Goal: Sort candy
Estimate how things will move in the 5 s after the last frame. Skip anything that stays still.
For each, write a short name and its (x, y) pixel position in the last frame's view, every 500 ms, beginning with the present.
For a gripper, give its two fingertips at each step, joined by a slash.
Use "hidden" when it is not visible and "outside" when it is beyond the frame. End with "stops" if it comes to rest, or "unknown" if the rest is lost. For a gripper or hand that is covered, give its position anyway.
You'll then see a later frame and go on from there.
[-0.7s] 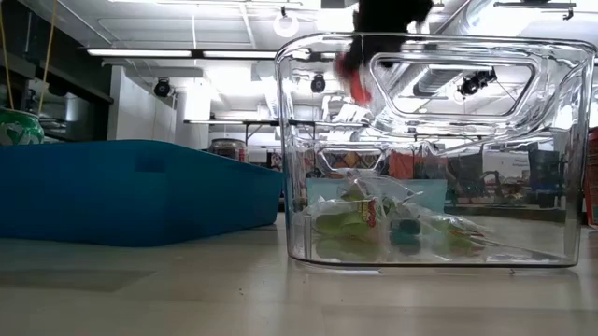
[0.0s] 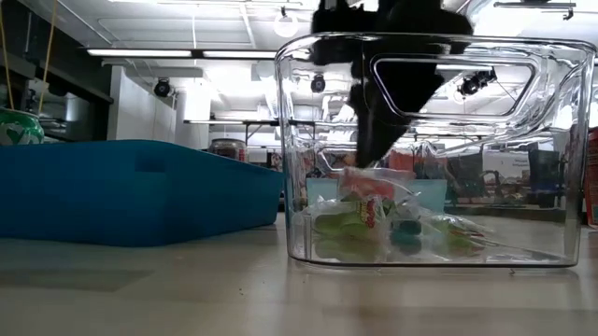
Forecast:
robot's left gripper: outside outside outside outside (170, 17)/(170, 17) (172, 30)/(172, 30) (172, 32)/(172, 32) (172, 32)/(172, 32) (172, 37)/(172, 37) stops
robot's right gripper: (369, 162)/(359, 167) (430, 15)/(423, 34) (480, 35)/(480, 37) (488, 39)/(488, 40) (497, 46)/(497, 46) (489, 28)/(489, 28) (513, 40)/(513, 40) (502, 42)/(502, 42) (482, 76)/(482, 76) (465, 81)/(465, 81) (460, 93)/(460, 93)

